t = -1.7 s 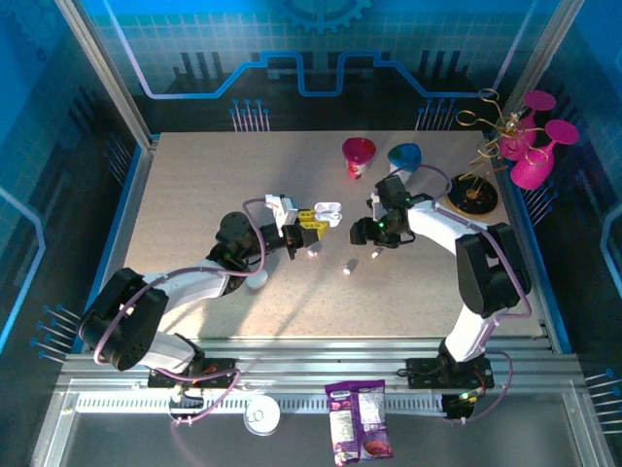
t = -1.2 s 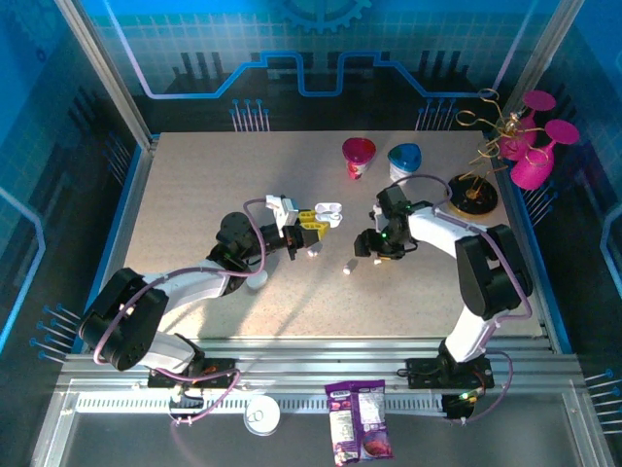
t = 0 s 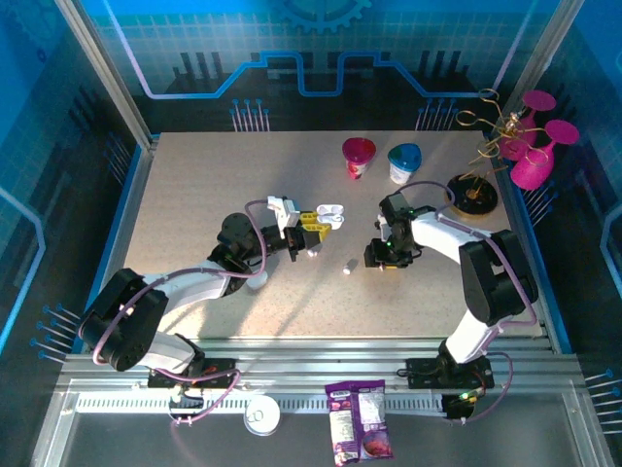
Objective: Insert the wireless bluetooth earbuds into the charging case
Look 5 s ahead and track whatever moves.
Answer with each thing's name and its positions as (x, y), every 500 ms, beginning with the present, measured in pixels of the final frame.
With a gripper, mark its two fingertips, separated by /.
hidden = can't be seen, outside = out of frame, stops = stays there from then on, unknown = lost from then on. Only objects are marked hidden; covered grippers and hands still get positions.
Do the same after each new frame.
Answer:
robot's right gripper: (370, 265)/(386, 266) (370, 257)/(385, 254) (372, 262)/(384, 259) (373, 267)/(383, 264) (374, 266)/(379, 265) (376, 261)/(381, 259) (373, 220)/(377, 219) (351, 209)/(355, 206) (327, 214)/(330, 211) stops

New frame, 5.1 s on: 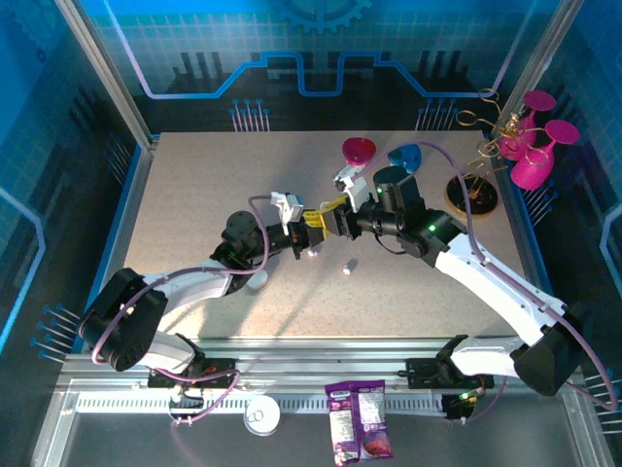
white rectangular charging case: (330, 214) (331, 214) (332, 214) (332, 214) (331, 214) (332, 216) (333, 227) (329, 223) stops
robot's left gripper: (331, 219)/(332, 223) (331, 219)/(332, 223) (331, 220)/(333, 223) (331, 219)/(332, 223) (330, 219)/(332, 222) (330, 221)/(332, 225) (330, 231)/(331, 235) (324, 224)/(325, 228) stops
robot's right gripper: (322, 215)/(328, 209) (322, 215)/(335, 204) (326, 212)/(354, 192) (327, 213)/(356, 196) (333, 212)/(362, 197) (339, 205)/(367, 193) (335, 203)/(360, 201) (337, 213)/(361, 209) (341, 226)/(354, 210) (334, 225)/(337, 216) (335, 225)/(336, 221)

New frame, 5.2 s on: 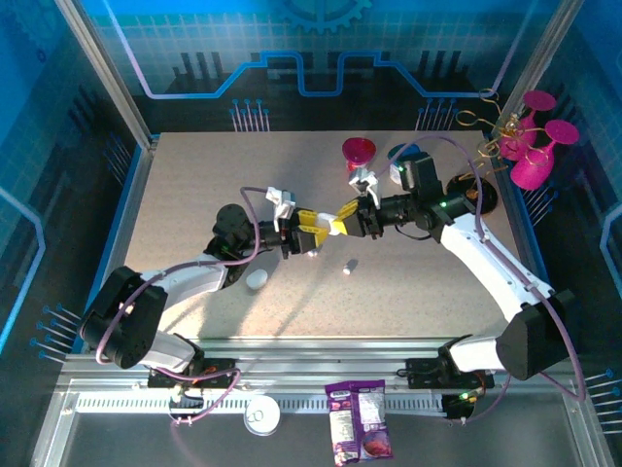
white rectangular charging case: (328, 223) (356, 197) (371, 208) (383, 218) hidden hidden hidden hidden hidden hidden hidden
white oval charging case: (257, 278) (257, 278) (257, 278) (257, 278) (257, 278) hidden hidden hidden hidden (310, 238) (311, 242)
robot's left gripper: (325, 221)/(327, 231) (305, 213)/(318, 240) (302, 227)/(318, 257) (296, 228)/(315, 256) (264, 241)/(288, 263) (243, 265)/(264, 287) (246, 276)/(259, 290) (254, 276)/(262, 285) (287, 239)/(294, 249) (307, 236)/(313, 247) (308, 237)/(313, 249)
robot's right gripper: (336, 223)/(337, 219) (361, 197)/(364, 196) (382, 210)/(386, 212) (384, 214)/(397, 220) (357, 209)/(381, 206) (346, 217)/(370, 208) (348, 217)/(372, 207) (349, 214)/(374, 205) (342, 216)/(359, 220) (317, 234)/(328, 238) (314, 240)/(319, 242)

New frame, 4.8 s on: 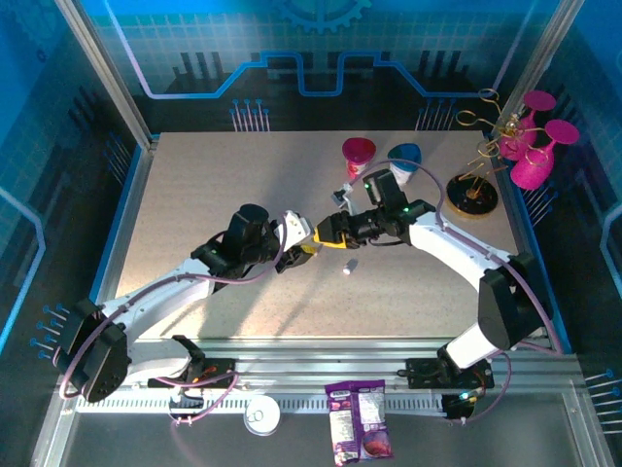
white oval charging case: (311, 241) (311, 242) (318, 214) stops
robot's left gripper: (308, 237)/(313, 248) (305, 231)/(317, 255) (301, 208)/(319, 239) (308, 203)/(321, 228) (315, 203)/(321, 216) (316, 202)/(323, 217) (317, 202)/(324, 219) (318, 202)/(326, 222) (318, 202)/(326, 223) (319, 203)/(325, 221) (320, 207)/(325, 219)
robot's right gripper: (314, 239)/(323, 243) (315, 240)/(319, 241) (327, 214)/(327, 217) (330, 204)/(329, 208) (331, 206)/(329, 209) (330, 206)/(328, 209) (328, 208)/(326, 211) (327, 209)/(326, 212) (327, 208)/(326, 211) (327, 208)/(326, 211) (331, 203)/(326, 212)

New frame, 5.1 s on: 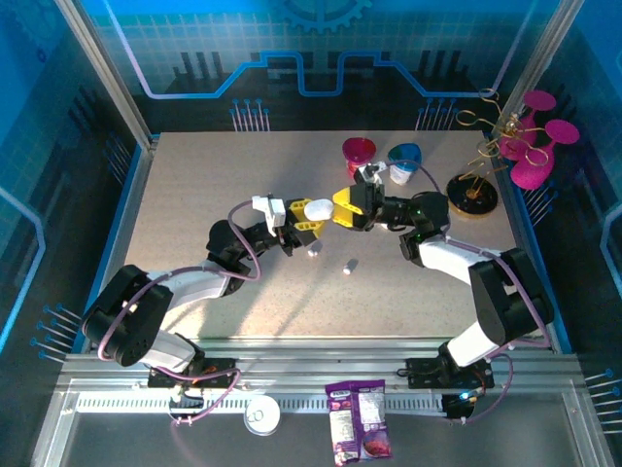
white oval charging case: (319, 210) (310, 218) (316, 233) (316, 233) (317, 232) (301, 218) (299, 216) (297, 218) (295, 220) stops
robot's left gripper: (320, 207)/(324, 219) (311, 217)/(314, 229) (317, 231)/(318, 243) (318, 233)/(318, 245) (318, 235)/(318, 247) (303, 222)/(306, 233) (300, 219)/(303, 230) (300, 219)/(303, 231) (296, 223)/(299, 235) stops
robot's right gripper: (334, 199)/(328, 210) (345, 197)/(346, 199) (321, 253)/(330, 221) (321, 243)/(333, 215) (329, 225)/(345, 204) (358, 207)/(381, 198) (354, 246)/(372, 245) (333, 261)/(349, 258) (309, 248)/(318, 243) stops

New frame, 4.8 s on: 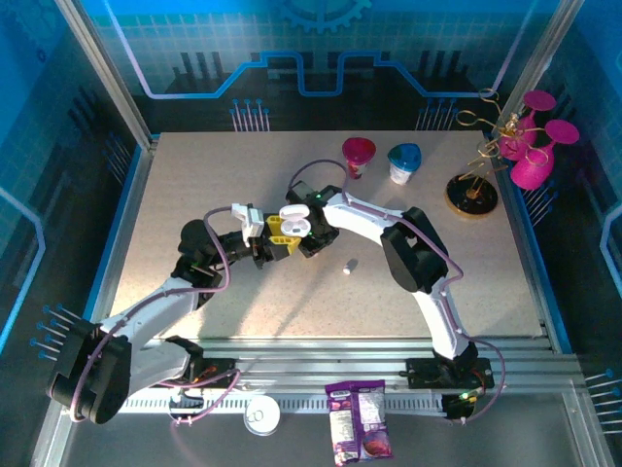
white earbud: hidden hidden (329, 238) (332, 234) (334, 229) (334, 225) (333, 222) (322, 224) (313, 225) stops
robot's right gripper: (309, 253)/(316, 248) (309, 253)/(314, 249) (314, 251)/(317, 249) (331, 229)/(333, 230) (332, 221)/(333, 223) (339, 214)/(340, 216) (331, 216)/(332, 218) (318, 218)/(319, 219) (310, 220)/(311, 220) stops

